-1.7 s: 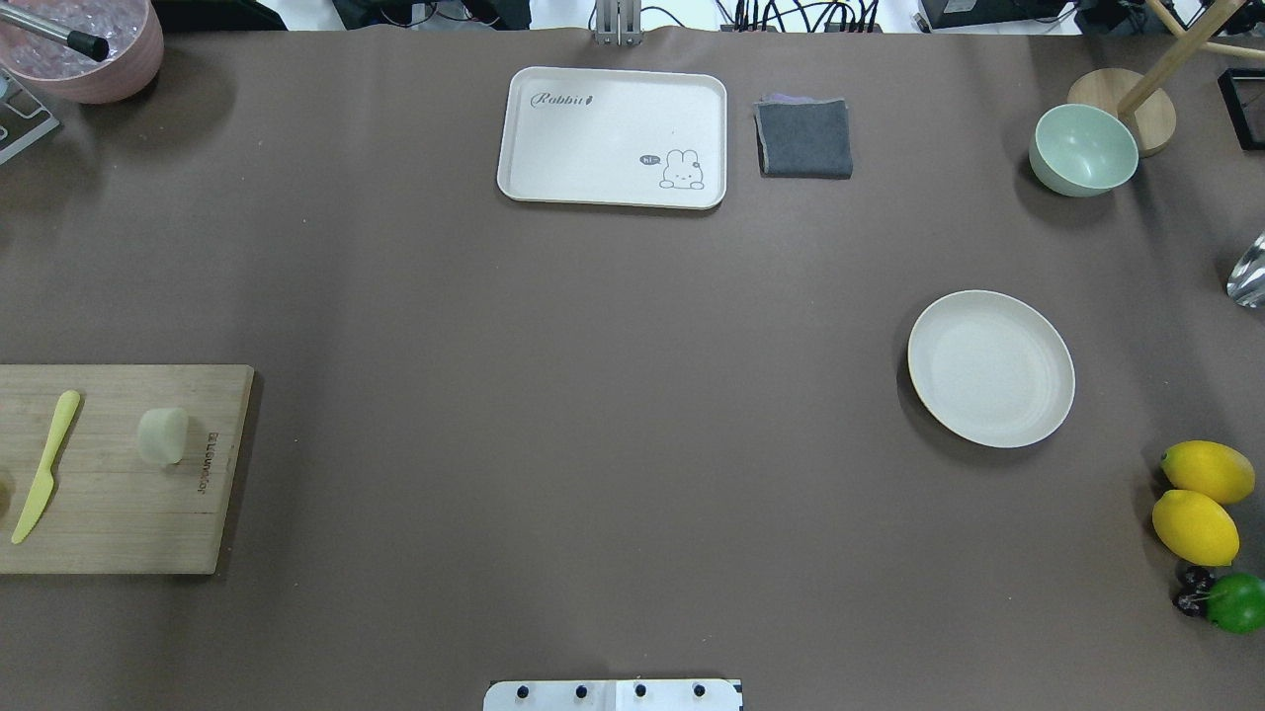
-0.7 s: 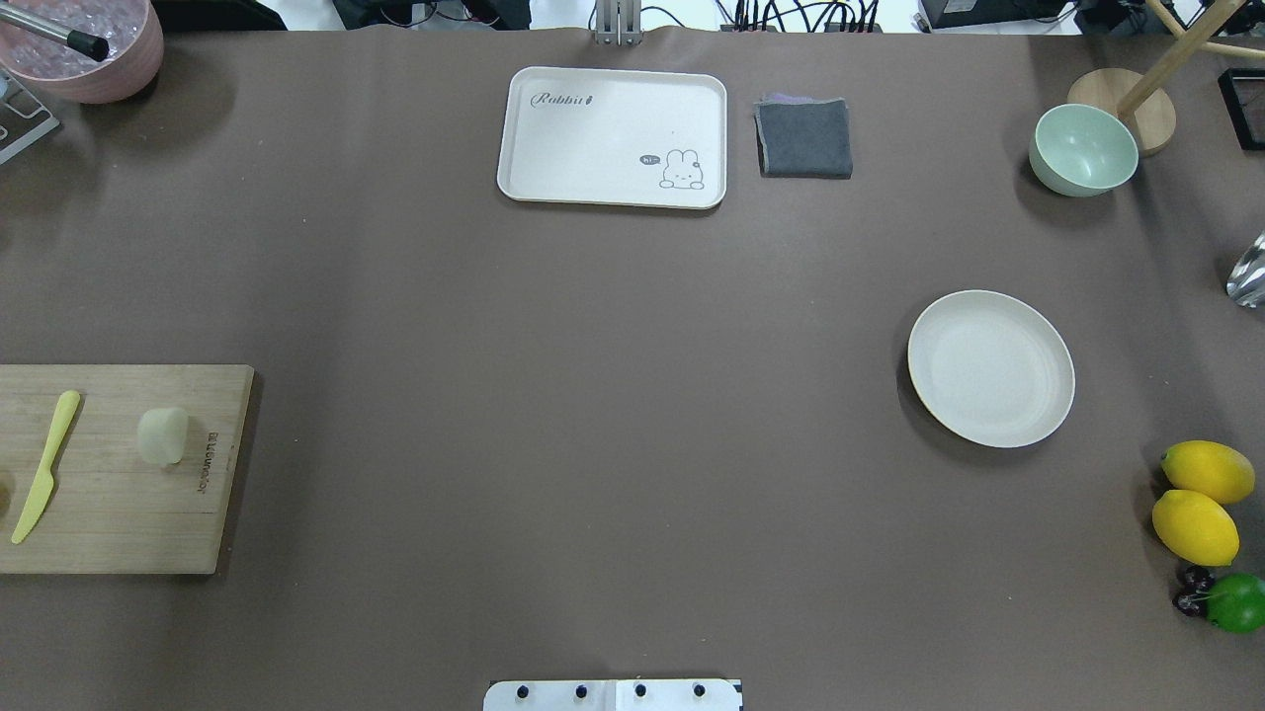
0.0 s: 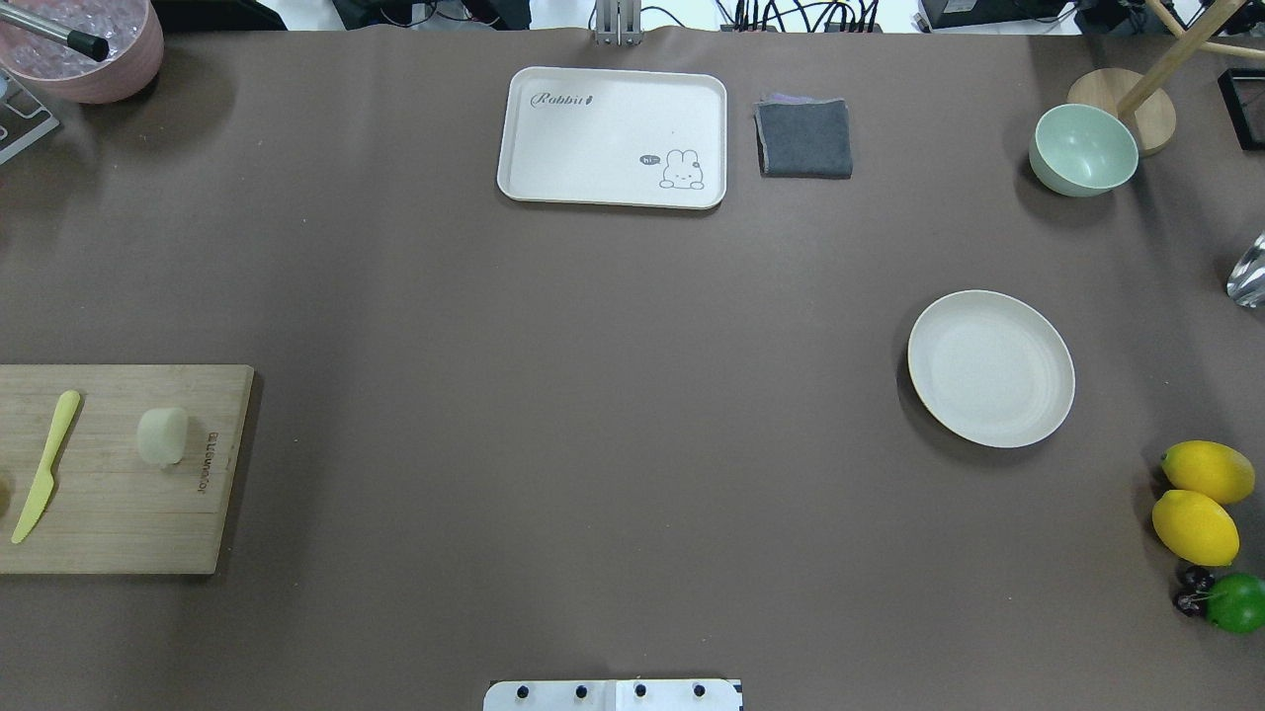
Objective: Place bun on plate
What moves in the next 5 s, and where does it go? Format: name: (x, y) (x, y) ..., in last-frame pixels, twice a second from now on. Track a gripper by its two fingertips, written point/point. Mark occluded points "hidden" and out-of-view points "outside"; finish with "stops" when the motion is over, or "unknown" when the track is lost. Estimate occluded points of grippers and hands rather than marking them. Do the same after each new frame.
round white plate: (990, 369) (990, 369) (990, 369) (990, 369) (990, 369) (977, 364) (963, 358) (856, 364) (699, 376) (615, 398) (601, 415)
robot's left gripper: outside outside outside outside outside outside outside outside outside/(4, 323) (60, 375)/(130, 379) (135, 421)/(203, 422)
robot's right gripper: outside outside outside (1174, 298)/(1235, 287) (1061, 312)/(1118, 307) (1035, 340)/(1079, 335) (1041, 347)/(1046, 347) (946, 326)/(950, 326) (765, 370)/(768, 371) (687, 410)/(690, 410) (668, 418)/(689, 422)

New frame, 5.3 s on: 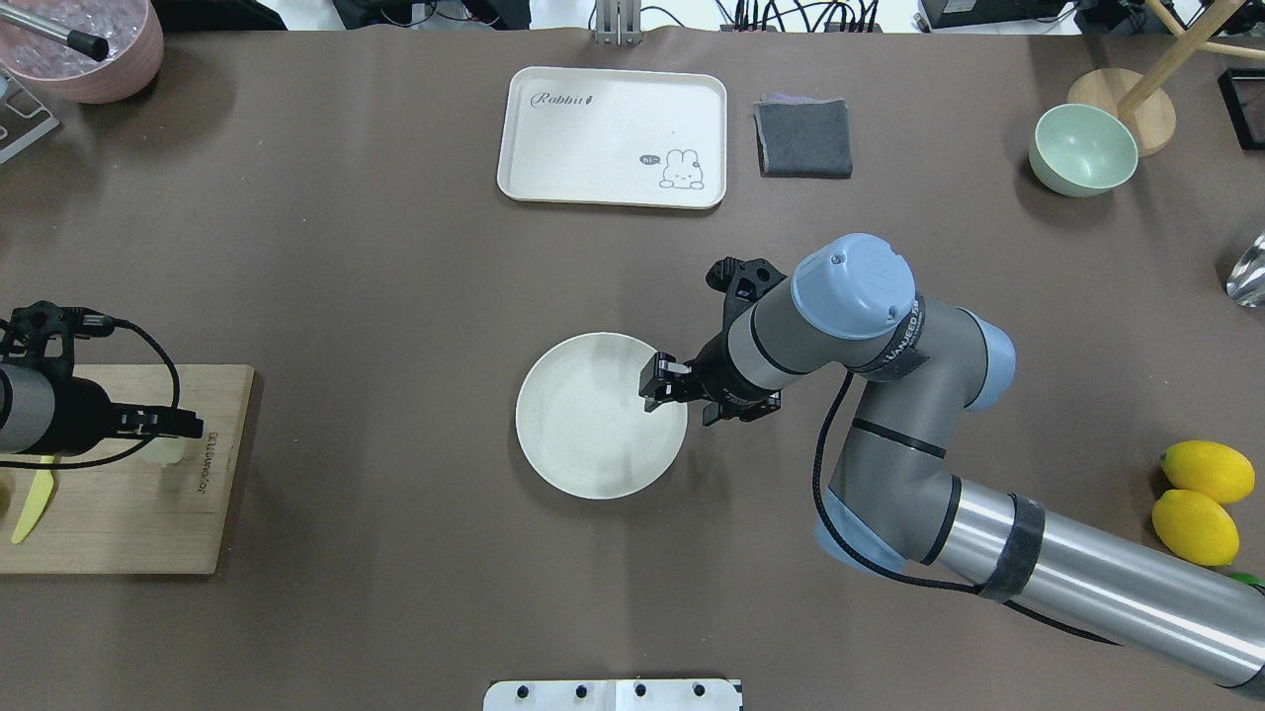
pale steamed bun: (162, 436) (162, 436) (261, 417) (377, 393) (478, 379) (535, 395) (591, 411) stops
robot's left gripper: (142, 427)/(201, 428) (143, 431)/(185, 432) (164, 425)/(186, 426) (287, 371)/(309, 369) (492, 381)/(517, 378) (578, 409)/(604, 407) (586, 413)/(618, 412) (554, 386)/(627, 383) (384, 268)/(462, 268) (122, 179)/(204, 195) outside
robot's right gripper: (649, 406)/(701, 418) (645, 390)/(714, 407) (652, 375)/(721, 393) (715, 318)/(783, 342) (834, 261)/(898, 285) (858, 254)/(922, 279) (856, 262)/(920, 285) (918, 221)/(981, 248) (1127, 162)/(1190, 186) outside outside

